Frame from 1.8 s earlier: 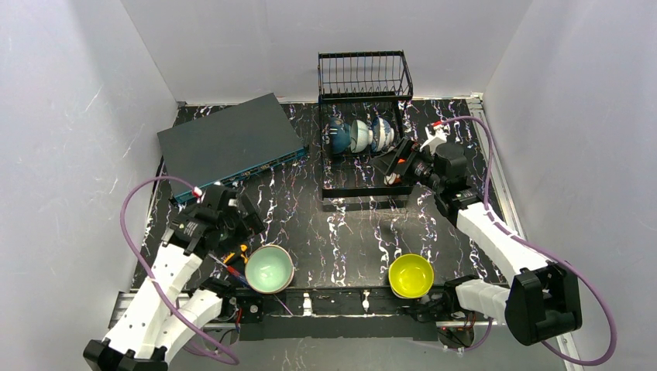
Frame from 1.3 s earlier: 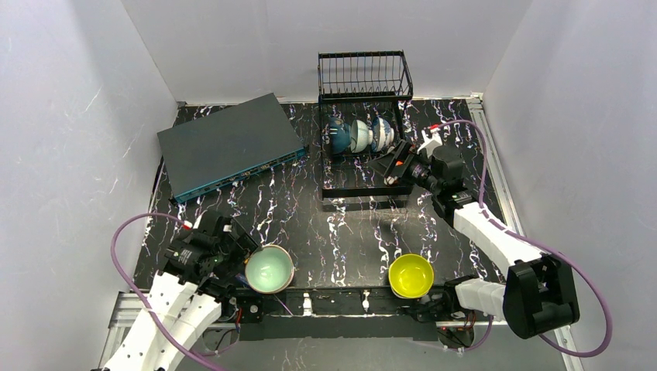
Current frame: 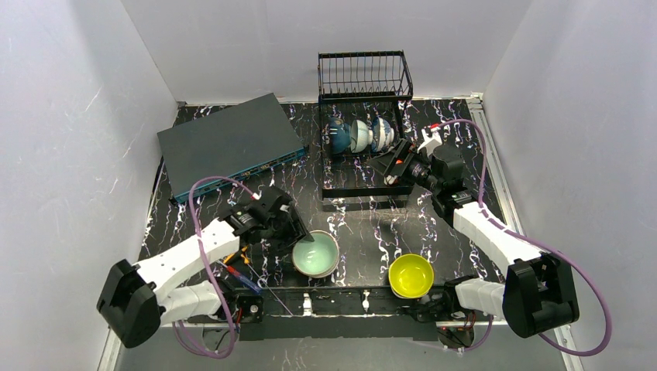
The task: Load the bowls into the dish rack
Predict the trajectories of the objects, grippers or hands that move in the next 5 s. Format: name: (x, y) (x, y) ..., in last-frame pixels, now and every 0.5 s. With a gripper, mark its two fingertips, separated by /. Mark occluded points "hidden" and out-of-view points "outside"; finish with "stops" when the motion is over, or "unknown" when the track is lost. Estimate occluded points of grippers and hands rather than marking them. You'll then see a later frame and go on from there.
mint green bowl: (315, 253) (316, 253) (317, 253) (322, 248) (331, 238) (338, 216) (340, 182) (336, 160) (328, 152) (325, 154) (324, 159)
robot's left gripper: (299, 249)/(312, 239) (285, 252)/(301, 244) (297, 257)/(299, 256) (296, 254)/(298, 254) (308, 242)/(309, 242) (318, 220)/(319, 220) (322, 184)/(323, 183) (334, 151)/(334, 151) (316, 151)/(316, 150) stops
robot's right gripper: (369, 160)/(385, 168) (369, 160)/(385, 168) (369, 160)/(384, 168) (368, 161)/(384, 168) (367, 163)/(382, 170) (362, 167)/(377, 174) (361, 164)/(373, 170) (366, 151)/(376, 154) (349, 155)/(357, 158) (338, 159)/(345, 160) (332, 165)/(339, 166)

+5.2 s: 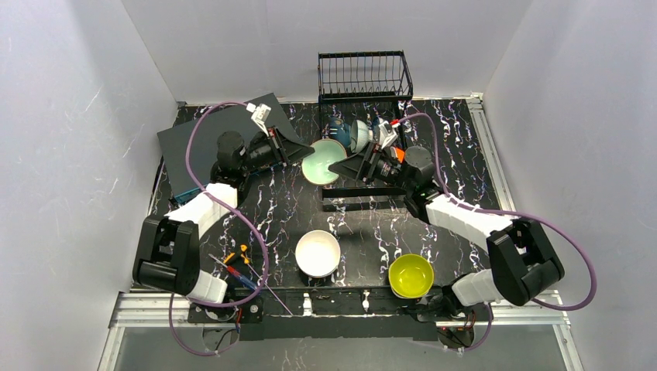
mint green bowl: (324, 162) (322, 164) (321, 161) (321, 162) (322, 168) (339, 172) (352, 171) (365, 171) (377, 170) stops
robot's left gripper: (313, 149)/(314, 149) (312, 150)/(312, 150) (312, 149)/(312, 149) (311, 148)/(311, 149) (308, 148)/(315, 150) (306, 148)/(316, 150) (292, 150)/(310, 150) (284, 151)/(305, 151) stops
robot's right gripper: (330, 165)/(339, 167) (328, 165)/(335, 168) (329, 164)/(332, 165) (329, 164)/(331, 166) (327, 171)/(332, 173) (339, 173)/(353, 176) (353, 162)/(375, 159) (363, 166)/(386, 158) (363, 172)/(385, 164) stops

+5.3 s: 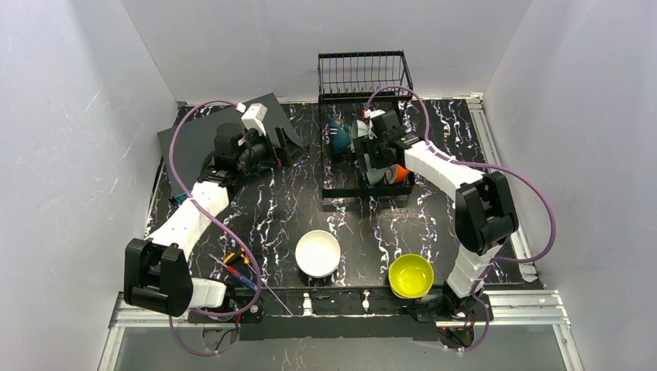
white bowl: (317, 253) (317, 253) (317, 253) (317, 253) (317, 253) (317, 253) (318, 252) (320, 249) (321, 246) (318, 223) (314, 203)
robot's left gripper: (286, 150)/(306, 150) (286, 150)/(306, 149) (286, 150)/(306, 149) (285, 153)/(305, 150) (274, 201)/(294, 190) (286, 240)/(306, 236) (297, 244)/(309, 246) (304, 249)/(305, 249) (306, 243)/(306, 243) (312, 223)/(312, 223) (302, 207)/(302, 207)
robot's right gripper: (361, 167)/(386, 161) (362, 166)/(388, 160) (361, 151)/(388, 145) (360, 159)/(386, 153) (354, 193)/(374, 190) (348, 202)/(365, 202) (347, 205)/(364, 207) (346, 204)/(363, 206) (346, 202)/(363, 204) (346, 190)/(362, 190) (340, 184)/(354, 184)

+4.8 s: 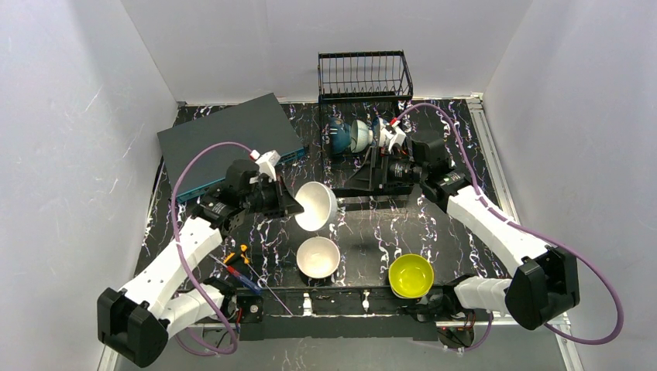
white bowl: (316, 206) (310, 198) (309, 198) (308, 200) (305, 203) (303, 204) (303, 204) (299, 208) (309, 201) (332, 183) (357, 166)
robot's left gripper: (304, 209)/(304, 209) (301, 200)/(301, 200) (301, 198)/(301, 198) (301, 200)/(301, 200) (297, 206)/(297, 206) (296, 206)/(296, 206) (295, 206)/(295, 206) (295, 207)/(304, 203) (293, 210)/(305, 205) (288, 211)/(307, 203) (276, 199)/(298, 192)
robot's right gripper: (344, 183)/(359, 183) (327, 189)/(336, 185) (322, 196)/(327, 192) (317, 198)/(324, 195) (308, 203)/(317, 202) (304, 205)/(314, 204) (302, 204)/(313, 204) (297, 205)/(308, 203) (308, 197)/(321, 196) (330, 182)/(347, 182) (347, 162)/(370, 159)

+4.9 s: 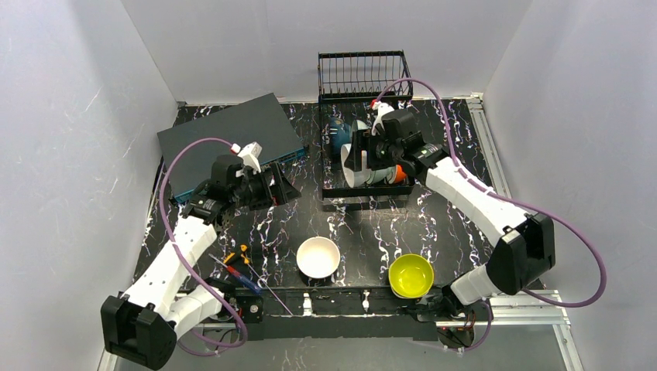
robot's left gripper: (279, 200)/(300, 193) (260, 192)/(285, 188) (255, 192)/(281, 190) stops
robot's right gripper: (346, 163)/(368, 160) (350, 165)/(373, 162) (339, 161)/(361, 158) (336, 163)/(358, 161) (330, 164)/(352, 163) (330, 165)/(352, 165) (331, 164)/(357, 163) (334, 153)/(362, 152) (368, 127)/(395, 131) (413, 161)/(435, 172) (411, 182)/(415, 185)

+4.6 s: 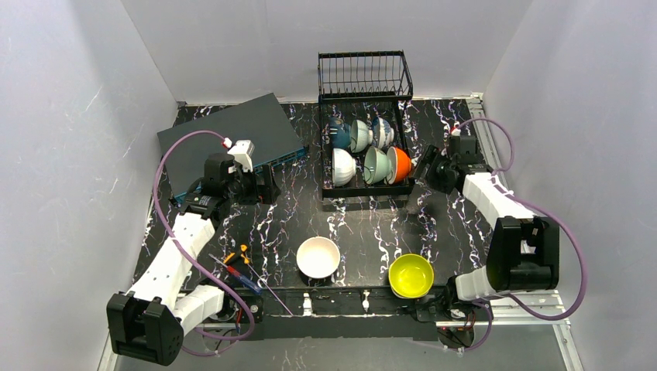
mint green bowl: (376, 165) (376, 165) (374, 171) (365, 181) (358, 190) (358, 190) (358, 190) (358, 190) (362, 190) stops
white bowl: (344, 167) (344, 167) (339, 171) (330, 178) (322, 183) (322, 183) (322, 183) (322, 183) (327, 180) (333, 174) (337, 170)
black wire dish rack: (365, 130) (365, 130) (364, 134) (360, 141) (356, 147) (356, 147) (356, 147) (356, 147) (364, 147) (377, 148) (386, 150)
orange bowl: (398, 165) (398, 165) (396, 172) (388, 184) (381, 195) (381, 195) (381, 195) (381, 195) (383, 197) (384, 201) (383, 204)
dark blue bowl: (339, 136) (339, 136) (338, 139) (334, 145) (331, 150) (331, 150) (331, 150) (331, 150) (339, 147) (353, 145) (362, 145)
pale teal bowl: (360, 136) (360, 136) (360, 141) (356, 149) (353, 155) (353, 155) (353, 155) (353, 155) (361, 155) (372, 156) (380, 158)
blue and white patterned bowl: (382, 133) (382, 133) (382, 139) (379, 149) (376, 158) (376, 158) (376, 158) (376, 158) (382, 160) (392, 165) (399, 169)
robot's left gripper: (255, 192)/(281, 191) (255, 192)/(281, 191) (255, 192)/(281, 191) (255, 192)/(281, 191) (258, 194)/(283, 192) (277, 213)/(295, 203) (289, 221)/(303, 208) (301, 219)/(310, 207) (313, 203)/(314, 202) (312, 191)/(312, 191) (304, 172)/(304, 172)
robot's right gripper: (410, 174)/(430, 184) (412, 182)/(414, 184) (409, 192)/(410, 192) (389, 216)/(392, 217) (383, 211)/(399, 216) (390, 187)/(408, 193) (400, 162)/(413, 168) (396, 159)/(401, 161) (403, 163)/(406, 163) (416, 181)/(418, 182) (403, 213)/(403, 213)

